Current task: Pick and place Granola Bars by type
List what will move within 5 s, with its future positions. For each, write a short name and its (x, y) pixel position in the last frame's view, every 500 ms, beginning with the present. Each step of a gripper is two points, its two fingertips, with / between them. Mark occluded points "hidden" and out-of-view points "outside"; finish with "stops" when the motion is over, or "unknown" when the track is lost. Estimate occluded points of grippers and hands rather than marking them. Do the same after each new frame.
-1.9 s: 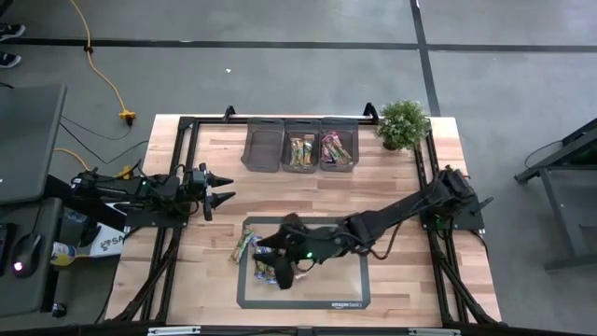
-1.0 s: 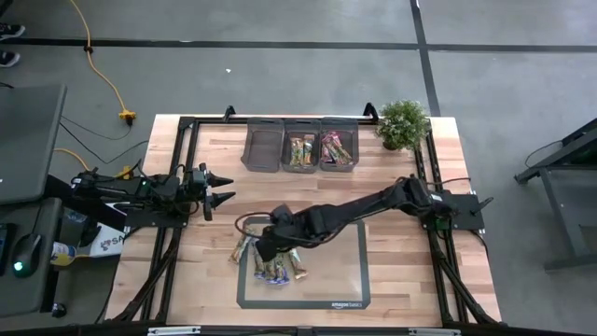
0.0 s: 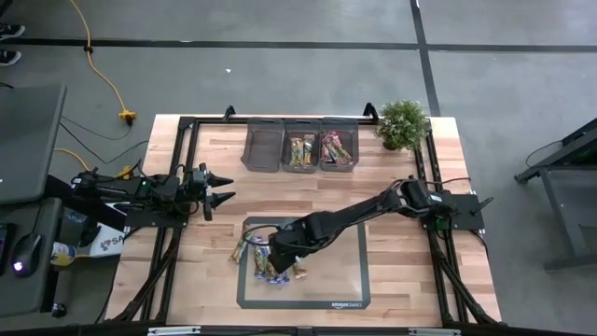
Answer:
tan-wrapped granola bar: (297, 263) (297, 263) (297, 263) (297, 263) (297, 263) (297, 263) (297, 263) (296, 262) (289, 259) (277, 257) (259, 254)
robot's right gripper: (287, 258)/(297, 251) (286, 261)/(297, 253) (287, 258)/(298, 250) (285, 262)/(295, 254) (287, 256)/(298, 249) (291, 255)/(299, 250) (293, 254)/(299, 250) (291, 255)/(295, 252) (285, 249)/(289, 246) (280, 251)/(284, 248) (253, 255)/(256, 252)

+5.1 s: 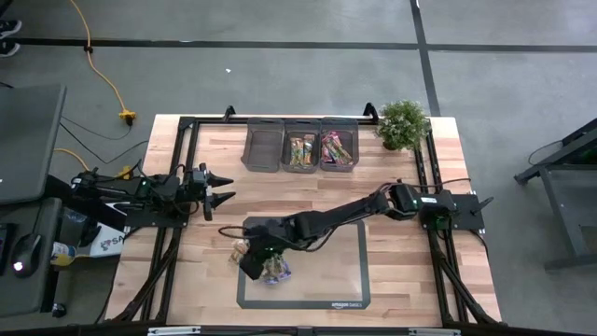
tan-wrapped granola bar: (255, 254) (222, 240) (231, 194) (251, 118) (286, 76) hidden (301, 147) (301, 149) stops
robot's right gripper: (246, 255)/(248, 252) (218, 240)/(218, 236) (229, 195)/(230, 189) (246, 107)/(249, 102) (292, 74)/(296, 73) (300, 115)/(303, 115) (305, 143)/(308, 142) (305, 147)/(308, 147) (300, 149)/(303, 148) (287, 138)/(294, 135) (308, 128)/(310, 125)

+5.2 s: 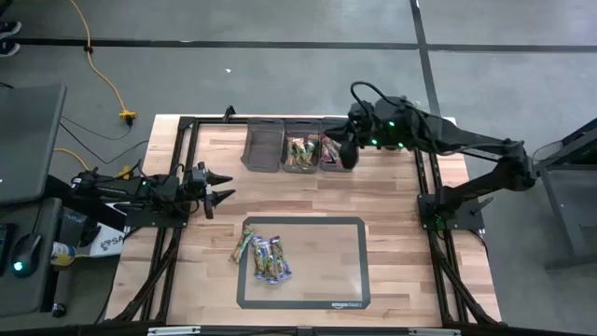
robot's left gripper: (232, 179)/(235, 190) (232, 180)/(235, 191) (232, 180)/(235, 190) (233, 179)/(235, 189) (233, 179)/(235, 189) (231, 175)/(234, 184) (211, 160)/(213, 170) (213, 163)/(216, 167) (227, 202)/(233, 206) (229, 211)/(240, 219) (224, 229)/(236, 235)
robot's right gripper: (323, 132)/(323, 132) (349, 155)/(349, 155) (394, 167)/(394, 167) (403, 178)/(403, 178) (397, 178)/(397, 178) (388, 179)/(388, 179) (381, 178)/(381, 178) (382, 172)/(382, 172) stops

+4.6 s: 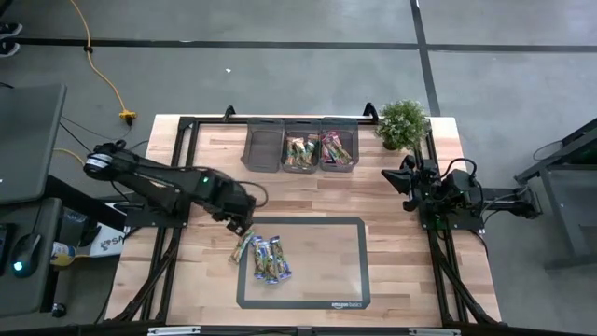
green and tan granola bar: (242, 245) (242, 245) (242, 245) (242, 245) (242, 245) (242, 245) (244, 247) (244, 247) (249, 230) (256, 209) (264, 180)
robot's left gripper: (225, 214)/(237, 223) (222, 230)/(235, 235) (233, 238)/(246, 242) (235, 247)/(248, 253) (235, 249)/(245, 253) (237, 252)/(245, 255) (241, 254)/(247, 256) (242, 253)/(247, 255) (244, 247)/(248, 248) (257, 215)/(261, 218) (269, 187)/(272, 192)

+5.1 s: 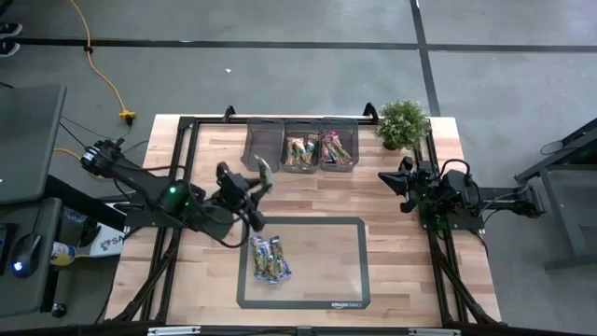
green and tan granola bar: (265, 174) (265, 147) (278, 133) (290, 112) (294, 106) (298, 120) (301, 135) (303, 145) (304, 142) (305, 144) (304, 147)
robot's left gripper: (267, 177)/(270, 182) (268, 149)/(272, 155) (281, 137)/(285, 142) (293, 120)/(296, 124) (297, 110)/(299, 113) (301, 131)/(304, 132) (296, 142)/(300, 142) (288, 144)/(292, 144) (292, 135)/(296, 136) (295, 144)/(299, 145) (296, 145)/(300, 147)

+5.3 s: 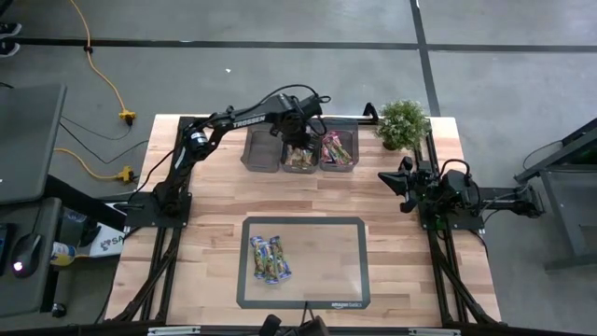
robot's left gripper: (297, 146)/(302, 148) (294, 141)/(305, 146) (290, 116)/(302, 123) (259, 93)/(272, 101) (210, 102)/(224, 108) (216, 147)/(230, 150) (225, 195)/(240, 196) (251, 225)/(266, 227) (277, 248)/(290, 248) (278, 260)/(290, 260) (279, 257)/(290, 257)

